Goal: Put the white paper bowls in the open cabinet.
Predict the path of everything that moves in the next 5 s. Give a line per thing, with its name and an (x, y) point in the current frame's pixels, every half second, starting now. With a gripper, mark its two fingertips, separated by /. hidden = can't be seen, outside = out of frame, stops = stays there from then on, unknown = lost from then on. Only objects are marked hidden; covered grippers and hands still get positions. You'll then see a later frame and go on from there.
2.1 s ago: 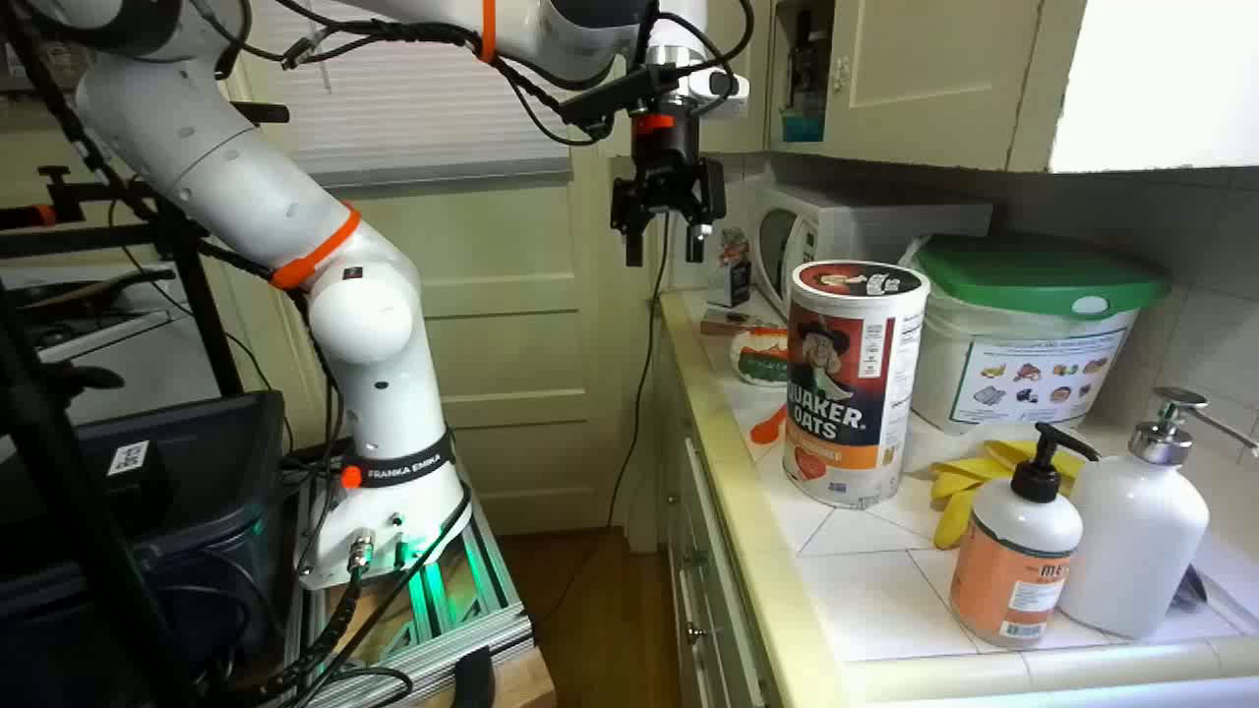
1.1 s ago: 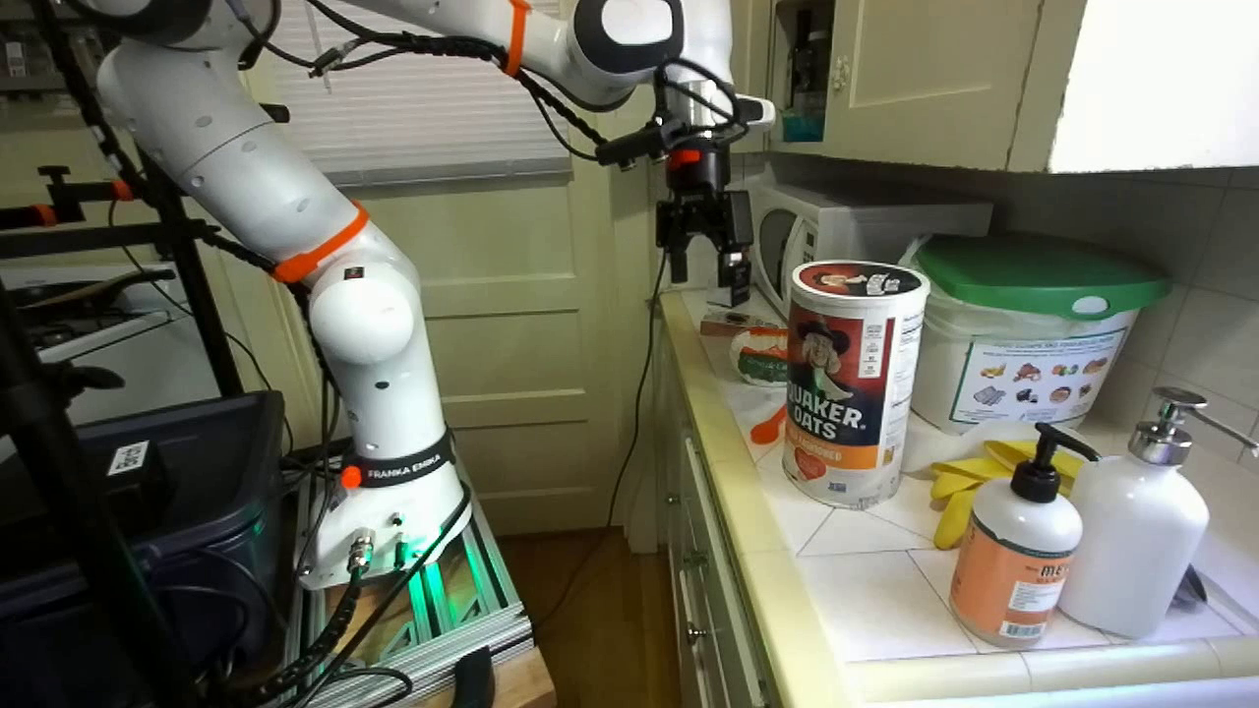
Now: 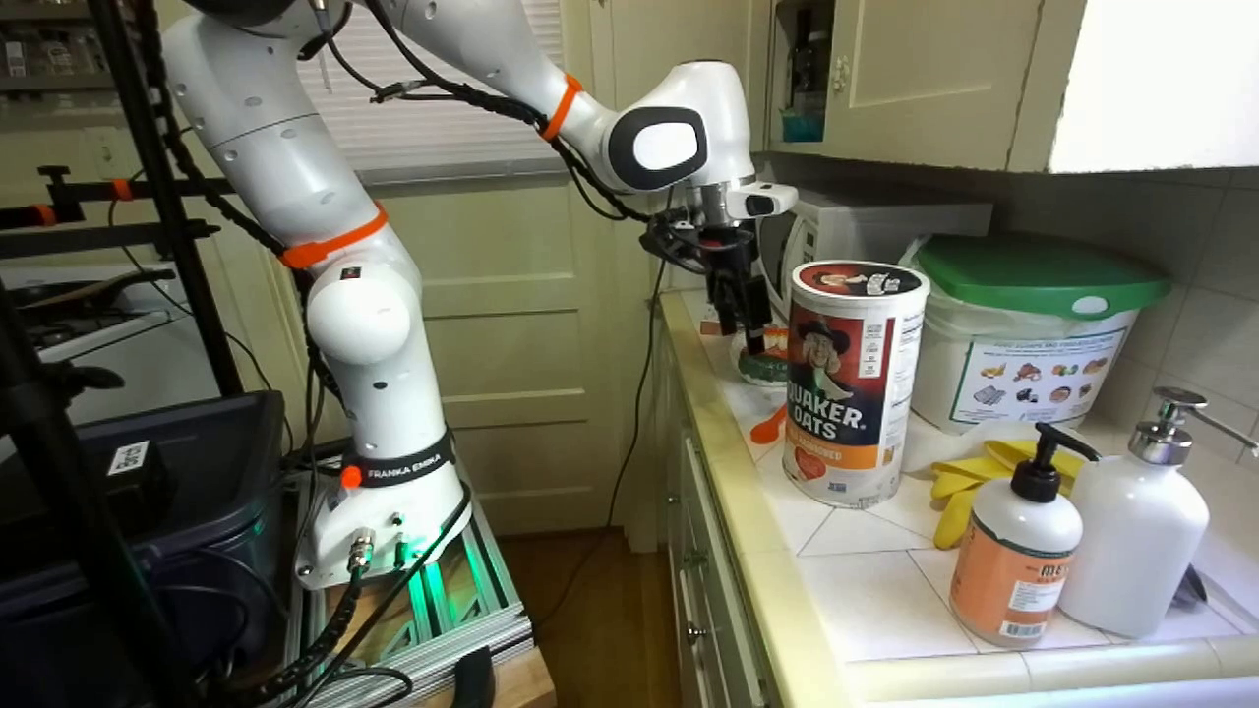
pack of white paper bowls: (765, 356) (765, 356) (766, 356) (767, 356) (733, 291) (689, 210) (690, 121) (707, 55) (719, 33) (737, 4) hidden
gripper: (756, 352)/(729, 335) (762, 362)/(747, 333) (768, 380)/(766, 360) (770, 372)/(769, 365) (742, 331)/(741, 328) (688, 223)/(686, 221) (701, 124)/(698, 123) (722, 48)/(719, 46) (729, 51)/(727, 50) outside outside

